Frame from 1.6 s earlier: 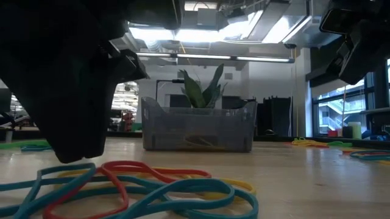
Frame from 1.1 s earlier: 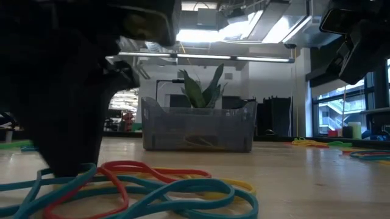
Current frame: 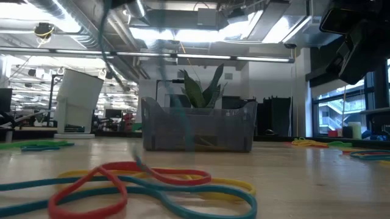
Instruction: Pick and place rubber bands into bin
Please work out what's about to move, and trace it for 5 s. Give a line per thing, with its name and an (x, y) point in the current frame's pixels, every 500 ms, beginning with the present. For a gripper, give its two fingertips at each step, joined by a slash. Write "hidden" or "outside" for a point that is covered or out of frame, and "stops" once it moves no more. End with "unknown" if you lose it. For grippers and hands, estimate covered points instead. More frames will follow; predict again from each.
teal rubber band: (149, 82) (173, 66) (192, 64) (197, 108) (204, 126) (203, 140) stops
robot's left gripper: outside outside (196, 34)/(196, 34) (204, 83)/(204, 83) (210, 98)/(210, 98) (204, 87)/(206, 85) (159, 41)/(159, 41) (66, 14)/(66, 13) (33, 4)/(33, 3) outside outside
robot's right gripper: (346, 78)/(346, 79) (337, 78)/(336, 78) (328, 78)/(328, 79) (324, 78)/(323, 79) stops

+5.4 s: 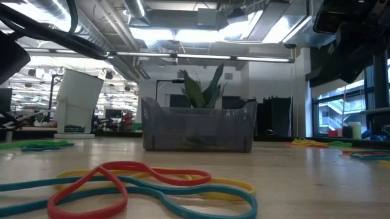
green rubber band: hidden hidden (94, 68) (152, 87) (187, 106) (187, 120) (187, 126) (189, 139) stops
robot's left gripper: outside outside (98, 51)/(98, 51) (183, 60)/(183, 60) (190, 95)/(190, 95) (188, 105)/(188, 105) (181, 107)/(182, 107) (190, 86)/(191, 84) (178, 43)/(178, 43) (108, 72)/(108, 72) (84, 90)/(84, 90)
robot's right gripper: (323, 76)/(323, 76) (323, 76)/(323, 76) (323, 76)/(323, 76) (315, 76)/(315, 77) (313, 76)/(313, 77) (313, 76)/(312, 77) (313, 76)/(313, 77) (313, 76)/(313, 77) (313, 76)/(313, 77) (311, 76)/(311, 76) (280, 74)/(280, 75)

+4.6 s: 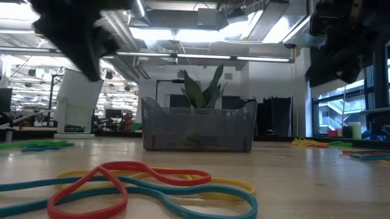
yellow rubber band: (307, 142) (307, 142) (307, 142) (307, 142) (307, 142) (308, 141) (310, 140) (305, 130) (299, 124) (287, 136) (284, 144)
yellow rubber band: (311, 144) (311, 144) (311, 144) (311, 144) (312, 143) (313, 142) (315, 141) (309, 132) (302, 127) (294, 139) (294, 145)
robot's left gripper: (97, 80)/(97, 80) (88, 88)/(88, 88) (110, 85)/(110, 85) (115, 86)/(115, 86) stops
robot's right gripper: (307, 75)/(307, 76) (275, 74)/(275, 74) (279, 82)/(279, 82) (299, 118)/(299, 118) (301, 137)/(305, 136) (307, 147)/(311, 146) (312, 135)/(312, 135) (311, 109)/(312, 109) (303, 106)/(303, 106) (290, 107)/(294, 108) (290, 111)/(294, 113)

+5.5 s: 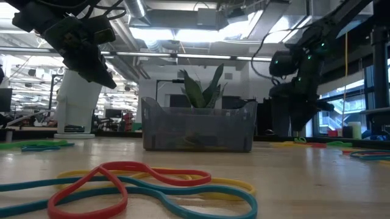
yellow rubber band: (284, 144) (284, 144) (284, 144) (284, 136) (275, 127) (267, 129) (278, 138) (283, 144) (285, 144) stops
yellow rubber band: (294, 145) (294, 145) (294, 145) (287, 117) (272, 87) (271, 86) (283, 106) (289, 125) (316, 141) (322, 142) (308, 145)
robot's right gripper: (293, 131)/(296, 132) (303, 147)/(306, 147) (306, 150)/(306, 150) (303, 106)/(303, 106) (274, 54)/(274, 54) (267, 43)/(267, 43) (289, 81)/(289, 81) (294, 111)/(294, 111) (339, 137)/(339, 137) (327, 135)/(329, 135) (296, 128)/(304, 129)

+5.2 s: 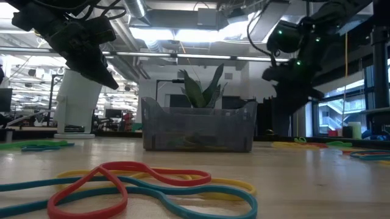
yellow rubber band: (286, 144) (286, 144) (286, 143) (284, 132) (285, 90) (265, 59) (229, 44) (207, 69) (203, 105) (203, 118) (198, 125)
yellow rubber band: (302, 146) (302, 146) (302, 146) (301, 146) (295, 145) stops
robot's left gripper: (117, 87)/(117, 87) (117, 88)/(117, 87) (118, 87)/(117, 87) (118, 87)/(117, 87) (118, 88)/(118, 88) (118, 88)/(118, 88) (121, 76)/(121, 76) (113, 48)/(113, 48) (109, 43)/(109, 43) (104, 48)/(104, 48) (104, 48)/(104, 48)
robot's right gripper: (275, 116)/(282, 118) (269, 136)/(276, 137) (275, 149)/(280, 149) (279, 126)/(279, 126) (282, 57)/(282, 57) (266, 22)/(266, 22) (226, 10)/(226, 10) (198, 31)/(198, 31) (204, 88)/(204, 88) (203, 100)/(206, 102) (201, 91)/(206, 94)

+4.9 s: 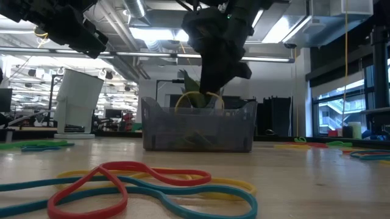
yellow rubber band: (199, 113) (194, 139) (191, 140) stops
green rubber band: (44, 144) (44, 144) (44, 144) (44, 144) (44, 144) (44, 144) (44, 144) (45, 142) (79, 85) (123, 87) (168, 89)
robot's left gripper: (104, 48)/(104, 48) (105, 49)/(105, 49) (119, 42)/(119, 42) (102, 62)/(102, 62) (70, 97)/(73, 96) (56, 129)/(63, 130) (56, 144)/(63, 146) (52, 144)/(53, 144) (85, 71)/(85, 71) (152, 30)/(152, 30) (204, 60)/(204, 60)
robot's right gripper: (202, 93)/(206, 97) (215, 94)/(223, 98) (261, 58)/(263, 63) (316, 69)/(316, 74) (312, 73)/(313, 78) (308, 68)/(309, 74) (304, 64)/(305, 70) (302, 62)/(303, 68) stops

